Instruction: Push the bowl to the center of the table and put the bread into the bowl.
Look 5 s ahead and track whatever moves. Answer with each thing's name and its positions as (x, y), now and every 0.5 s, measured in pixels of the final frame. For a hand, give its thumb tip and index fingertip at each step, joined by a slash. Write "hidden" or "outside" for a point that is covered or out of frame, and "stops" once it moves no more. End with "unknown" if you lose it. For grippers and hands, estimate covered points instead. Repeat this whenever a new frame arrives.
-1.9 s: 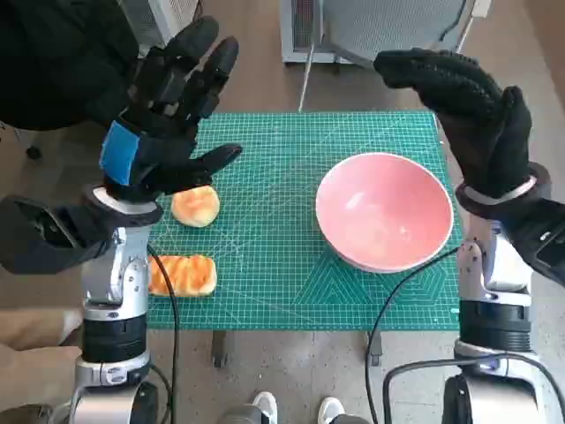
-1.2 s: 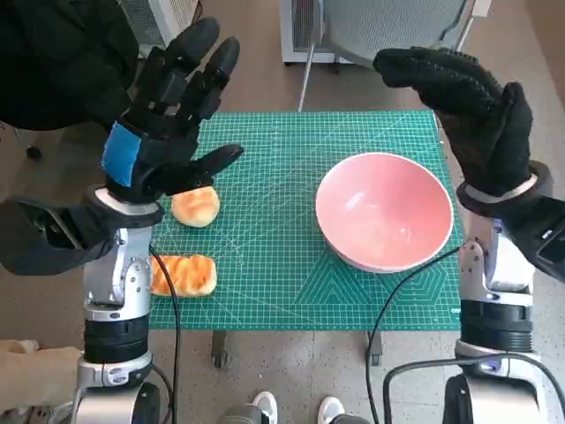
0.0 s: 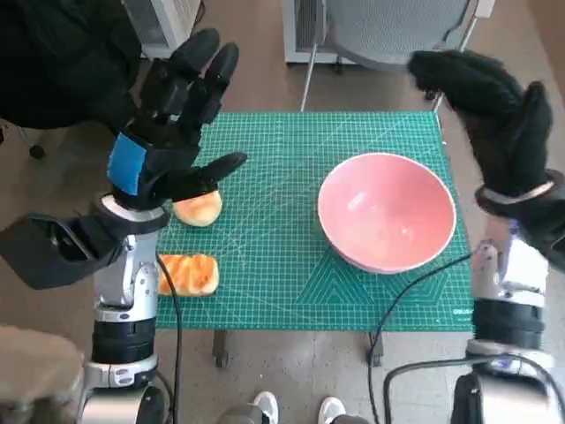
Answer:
pink bowl: (384, 212) (384, 212) (384, 212) (384, 212) (384, 212) (384, 212) (384, 212) (380, 212) (374, 211) (364, 211) (346, 211)
left robot hand: (245, 156)/(233, 46) (245, 157)/(233, 46) (245, 158)/(233, 48) (242, 159)/(232, 49) (238, 160)/(229, 50) (230, 161)/(222, 51) (222, 160)/(213, 52) (215, 162)/(206, 53) (207, 163)/(198, 57) (206, 163)/(194, 57) (203, 164)/(191, 58)
right robot hand: (537, 84)/(412, 60) (563, 88)/(507, 46) (563, 100)/(527, 67) (563, 110)/(519, 88) (559, 118)/(507, 105) (541, 125)/(490, 118) (523, 134)/(475, 127) (511, 139)/(464, 132) (503, 139)/(456, 132) (489, 140)/(443, 134) (467, 134)/(422, 129)

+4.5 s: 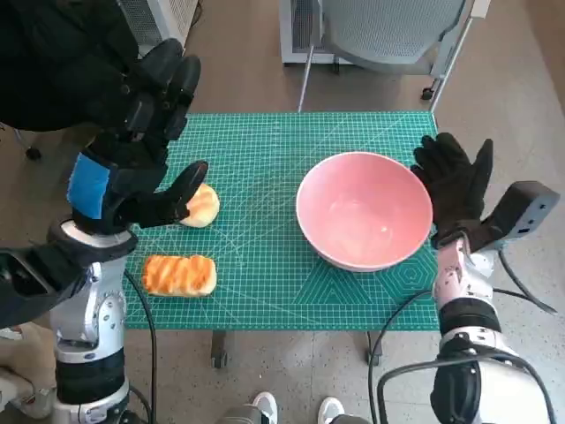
pink bowl: (364, 211) (346, 211) (328, 211) (311, 211) (305, 212) (298, 213) stops
left robot hand: (206, 163)/(194, 57) (203, 164)/(191, 58) (200, 164)/(189, 59) (198, 165)/(185, 61) (196, 166)/(182, 62) (194, 166)/(178, 63) (190, 170)/(172, 71) (186, 176)/(165, 76) (194, 218)/(176, 103) (172, 277)/(193, 174) (164, 302)/(206, 216)
right robot hand: (489, 140)/(443, 134) (467, 134)/(422, 129) (446, 128)/(400, 124) (425, 123)/(380, 119) (413, 121)/(369, 119) (400, 119)/(358, 119) (413, 105)/(369, 104) (449, 84)/(387, 69) (481, 83)/(393, 55) (509, 91)/(393, 54) (513, 104)/(397, 68)

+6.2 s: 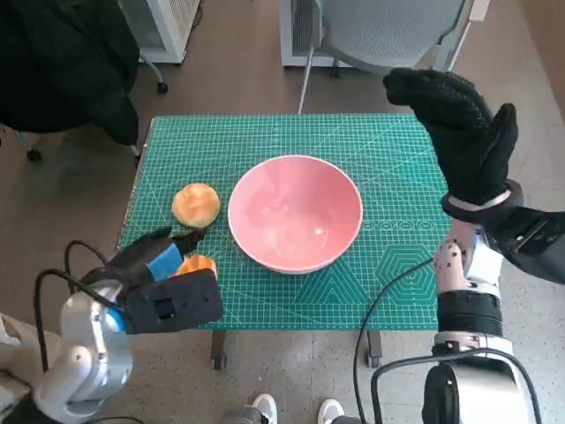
rectangular ridged bread: (179, 276) (179, 276) (179, 274) (179, 264) (186, 238) (194, 213) (211, 190) (270, 171) (293, 177) (304, 189) (305, 207)
left robot hand: (175, 299)/(205, 231) (180, 298)/(208, 236) (184, 297)/(207, 235) (183, 287)/(204, 242) (187, 266)/(216, 213) (191, 245)/(227, 185) (205, 224)/(247, 158) (259, 204)/(306, 138) (282, 202)/(325, 148) (296, 204)/(332, 159) (296, 205)/(328, 147)
right robot hand: (508, 106)/(392, 72) (512, 113)/(393, 80) (520, 117)/(395, 83) (518, 128)/(388, 94) (517, 129)/(388, 94) (516, 129)/(387, 95) (516, 130)/(387, 95) (521, 131)/(388, 94) (531, 130)/(396, 90) (538, 130)/(402, 88) (525, 133)/(395, 95)

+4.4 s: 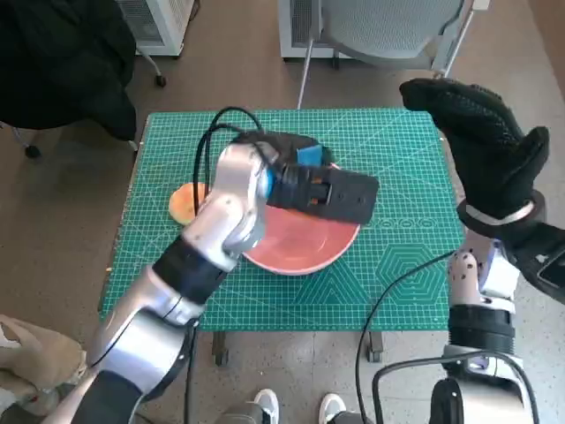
rectangular ridged bread: (304, 185) (305, 203) (305, 217) stops
left robot hand: (296, 204)/(333, 162) (296, 205)/(329, 149) (287, 205)/(321, 135) (245, 204)/(298, 113) (195, 197)/(240, 87) (170, 211)/(200, 107) (173, 218)/(197, 130) (183, 220)/(205, 142) (192, 221)/(213, 154) (190, 222)/(211, 165) (186, 223)/(207, 177)
right robot hand: (541, 129)/(403, 87) (527, 132)/(397, 93) (516, 134)/(390, 99) (512, 131)/(386, 98) (506, 128)/(381, 98) (500, 127)/(377, 99) (495, 126)/(374, 100) (498, 126)/(375, 99) (501, 125)/(376, 97) stops

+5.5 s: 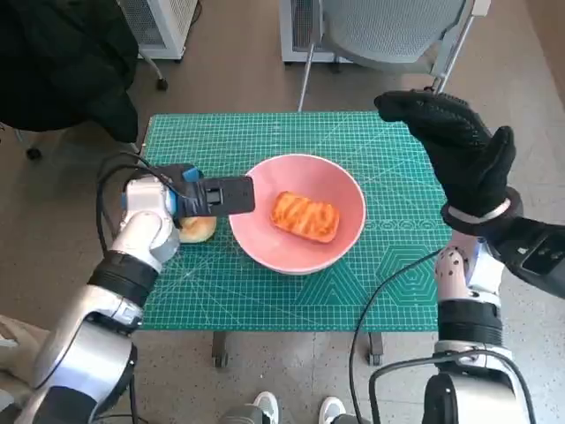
round bread bun: (193, 221) (187, 211) (196, 208) hidden hidden hidden (200, 204) (200, 204) (200, 204) hidden hidden
left robot hand: (181, 224)/(203, 188) (171, 209)/(194, 163) (164, 165)/(195, 129) (170, 134)/(213, 114) (177, 164)/(221, 113) (183, 194)/(229, 113) (184, 214)/(228, 113) (186, 222)/(210, 124) (191, 228)/(204, 144) (193, 231)/(206, 159) (203, 240)/(216, 177)
right robot hand: (506, 129)/(378, 100) (503, 130)/(376, 102) (503, 129)/(375, 101) (500, 127)/(373, 102) (506, 128)/(378, 101) (513, 129)/(382, 100) (515, 131)/(384, 101) (514, 129)/(384, 100) stops

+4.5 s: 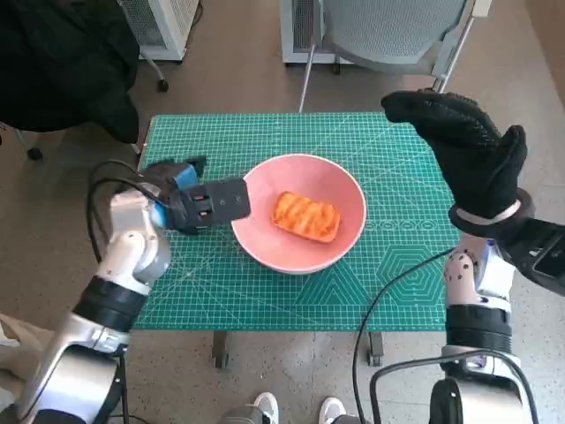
round bread bun: hidden hidden hidden (199, 220) hidden hidden (231, 167) (281, 166) (298, 175) (310, 188) (311, 190)
left robot hand: (193, 231)/(206, 159) (203, 240)/(216, 177) (202, 236)/(218, 184) (194, 221)/(213, 175) (186, 199)/(211, 153) (189, 197)/(220, 150) (219, 192)/(255, 147) (269, 191)/(307, 149) (288, 198)/(326, 160) (288, 204)/(332, 135) (280, 197)/(322, 120)
right robot hand: (516, 128)/(385, 100) (518, 127)/(385, 100) (518, 127)/(384, 99) (518, 126)/(384, 99) (518, 125)/(384, 99) (518, 125)/(385, 100) (517, 125)/(384, 99) (519, 126)/(385, 99) (527, 130)/(390, 100) (529, 130)/(395, 98) (522, 129)/(389, 98)

